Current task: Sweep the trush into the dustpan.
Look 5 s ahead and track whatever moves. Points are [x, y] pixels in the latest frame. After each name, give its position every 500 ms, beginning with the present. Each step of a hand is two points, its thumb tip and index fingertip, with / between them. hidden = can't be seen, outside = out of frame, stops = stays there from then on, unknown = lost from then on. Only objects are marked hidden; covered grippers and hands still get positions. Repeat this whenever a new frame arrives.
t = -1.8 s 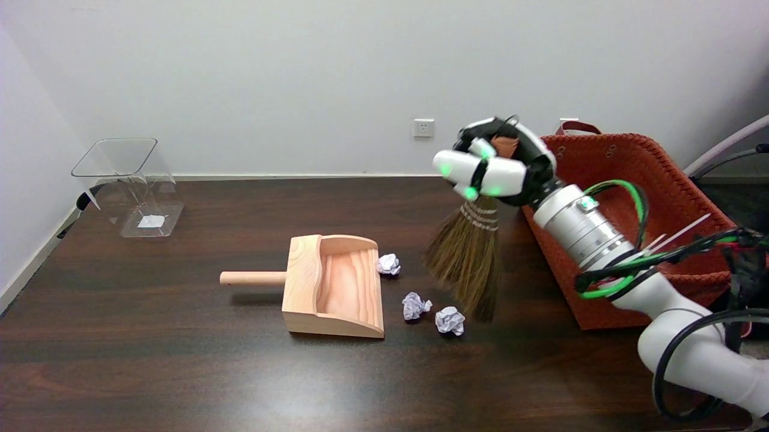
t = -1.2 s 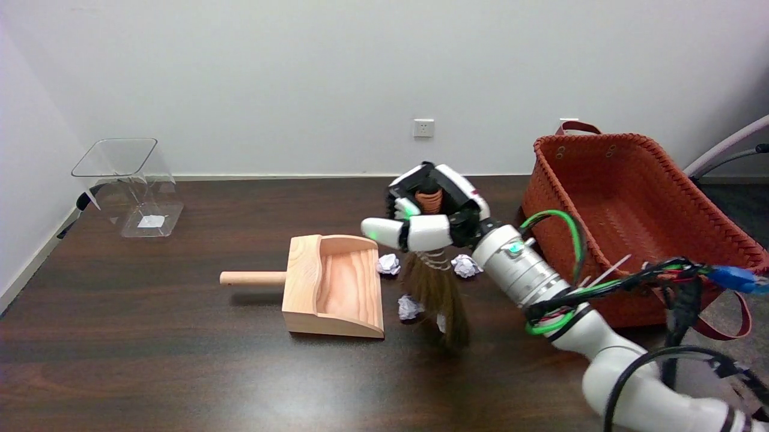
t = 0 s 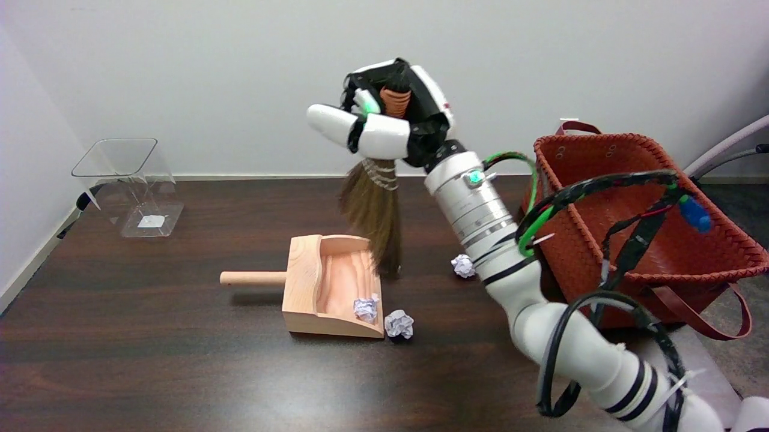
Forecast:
straw hand broom: [380, 180] [456, 165] [484, 193] [485, 213] [451, 233] [406, 250] [377, 245] [380, 224] [384, 203] [437, 198] [467, 232]
crumpled paper ball: [388, 264] [388, 264] [388, 264] [388, 264] [388, 264] [388, 264] hidden hidden [342, 275] stops
crumpled paper ball: [466, 266] [466, 266] [466, 266] [466, 266] [451, 269] [422, 278] hidden hidden [358, 287] stops
white five-fingered robot hand: [309, 114]/[371, 116] [387, 111]/[440, 111] [415, 150]/[459, 147] [411, 176]/[452, 171] [374, 195]/[411, 191] [323, 212]/[363, 208] [293, 201]/[338, 198] [302, 173]/[350, 173] [311, 145]/[363, 148] [359, 142]/[407, 147] [375, 177]/[419, 181]

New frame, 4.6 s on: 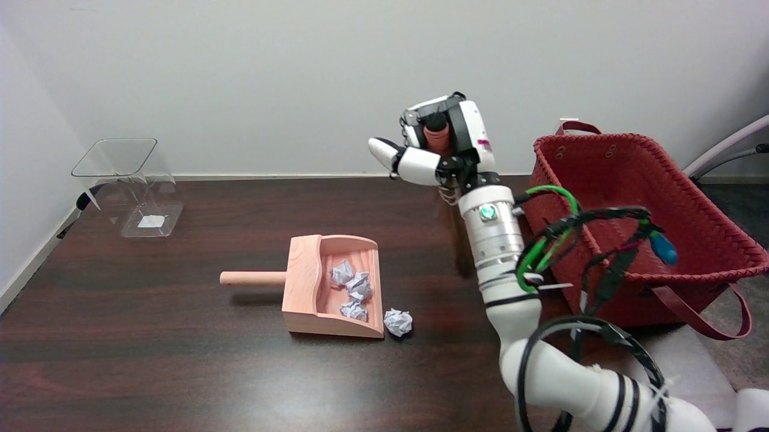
straw hand broom: [451, 198] [471, 240] [446, 252] [421, 264] [405, 269] [402, 275] [404, 276] [409, 279] [408, 287] [391, 278] [372, 254]
white five-fingered robot hand: [370, 143]/[417, 148] [376, 186]/[419, 190] [353, 207]/[388, 211] [329, 228]/[356, 232] [308, 236]/[329, 240] [306, 243]/[328, 246] [310, 245]/[334, 248] [319, 248]/[344, 252] [316, 254]/[341, 254] [295, 243]/[325, 245] [275, 214]/[309, 221]

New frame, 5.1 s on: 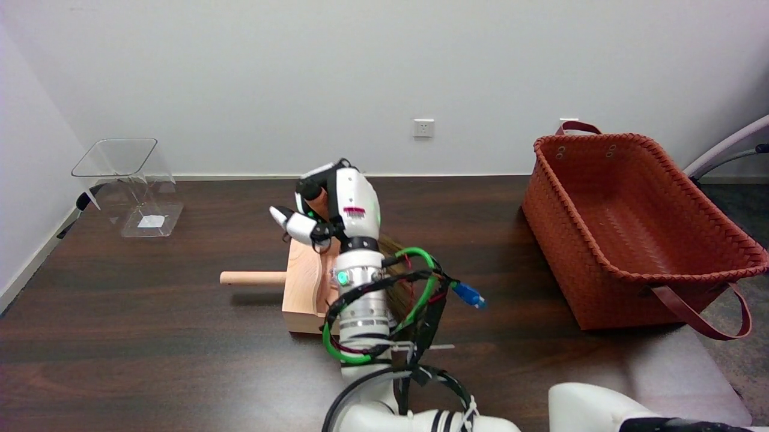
straw hand broom: [368, 250] [349, 212] [365, 208] [404, 239] [422, 276] [397, 281] [373, 286] [346, 283] [327, 271] [338, 260] [381, 250]
crumpled paper ball: [342, 275] hidden [342, 275] [342, 275] [342, 275] hidden hidden hidden hidden [321, 276] [321, 276]
crumpled paper ball: hidden hidden hidden [358, 287] [358, 287] hidden hidden hidden hidden [321, 288] [321, 288]
crumpled paper ball: hidden hidden [353, 310] [353, 310] [353, 310] hidden hidden hidden hidden [323, 304] [323, 304]
crumpled paper ball: hidden hidden [408, 302] hidden hidden hidden hidden hidden hidden [333, 302] [334, 302]
white five-fingered robot hand: [270, 209]/[306, 216] [246, 168]/[286, 174] [265, 157]/[307, 162] [307, 193]/[346, 197] [322, 250]/[351, 247] [295, 255]/[327, 252] [268, 260]/[303, 256] [242, 253]/[280, 251] [223, 233]/[270, 232] [239, 214]/[288, 217] [291, 198]/[338, 202]

